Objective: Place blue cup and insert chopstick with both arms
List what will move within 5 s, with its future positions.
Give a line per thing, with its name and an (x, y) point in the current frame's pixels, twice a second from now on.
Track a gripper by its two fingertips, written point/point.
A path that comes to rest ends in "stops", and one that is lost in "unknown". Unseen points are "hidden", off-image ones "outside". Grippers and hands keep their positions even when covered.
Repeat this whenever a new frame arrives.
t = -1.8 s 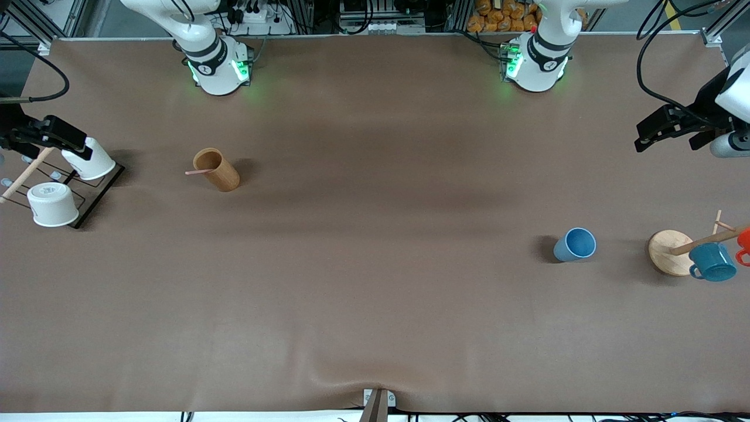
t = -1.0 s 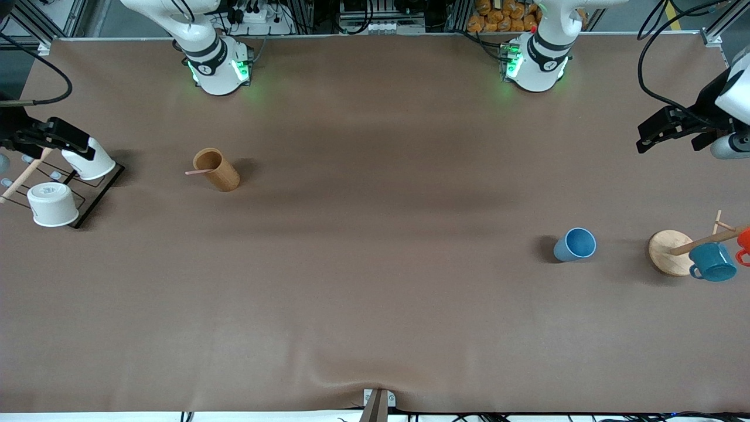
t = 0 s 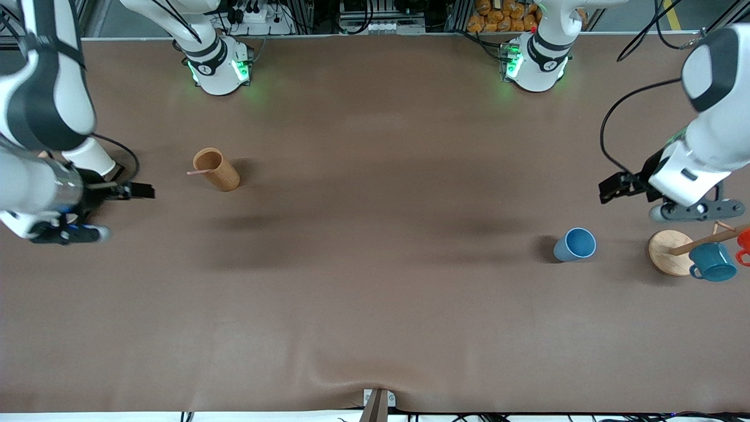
blue cup: (574, 245) (574, 245) (574, 245) (573, 245) (573, 245) (548, 233) (521, 220) (472, 202) (429, 191) (398, 187) (368, 182)
pink chopstick: (209, 171) (209, 171) (210, 171) (212, 170) (214, 170) (213, 165) (211, 160) (203, 160) (204, 164) (214, 169) (225, 173)
robot's left gripper: (606, 200)/(649, 197) (589, 224)/(626, 221) (585, 241)/(619, 236) (581, 246)/(604, 243) (585, 244)/(597, 243) (584, 243)/(586, 243) (546, 221)/(548, 221) (485, 199)/(487, 198) (421, 182)/(423, 181) (384, 176)/(386, 176) (372, 174)/(374, 173)
robot's right gripper: (112, 194)/(151, 193) (157, 203)/(187, 202) (175, 183)/(198, 183) (186, 172)/(202, 171) (192, 166)/(195, 166) (191, 166)/(194, 166) (180, 152)/(183, 152) (170, 145)/(174, 145) (178, 147)/(181, 148) (178, 155)/(181, 157) (195, 158)/(198, 159)

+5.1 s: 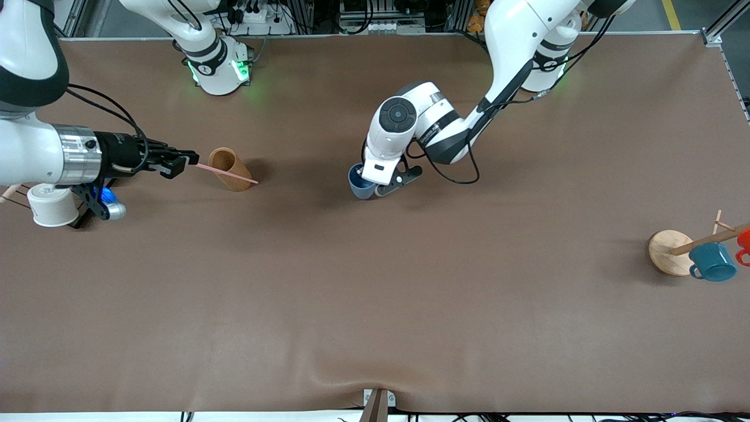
pink chopstick: (226, 173) (257, 171) (288, 168) (315, 166) (337, 166) (351, 166) (350, 178) stops
robot's left gripper: (372, 174)/(373, 173) (365, 180)/(379, 172) (373, 180)/(402, 164) (420, 189)/(452, 169) (482, 206)/(520, 188) (528, 199)/(570, 185) (552, 187)/(598, 176) (603, 175)/(651, 168) (627, 169)/(676, 164) (633, 161)/(681, 156) (635, 156)/(684, 152)
robot's right gripper: (196, 156)/(198, 158) (200, 155)/(202, 157) (246, 155)/(248, 157) (298, 151)/(300, 153) (321, 151)/(323, 153) (338, 147)/(340, 149) (327, 140)/(339, 158) (227, 137)/(255, 160) (141, 158)/(178, 166) (64, 154)/(103, 156) (49, 143)/(92, 145)

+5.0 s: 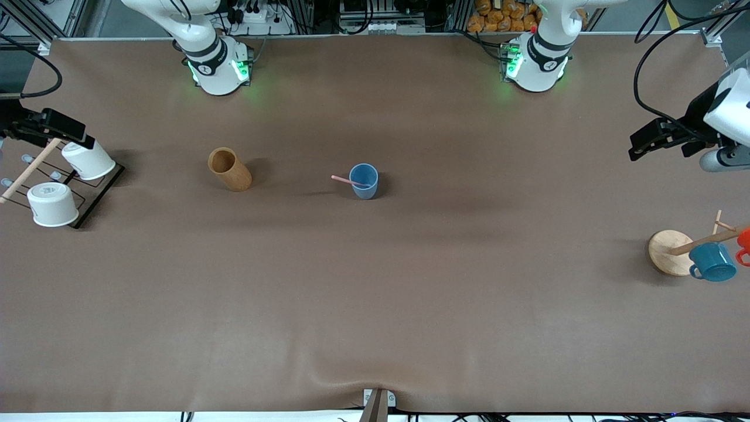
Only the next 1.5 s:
robot's right gripper: (49, 143)/(92, 145) (42, 149)/(90, 151) (35, 148)/(85, 150) (33, 145)/(84, 146)

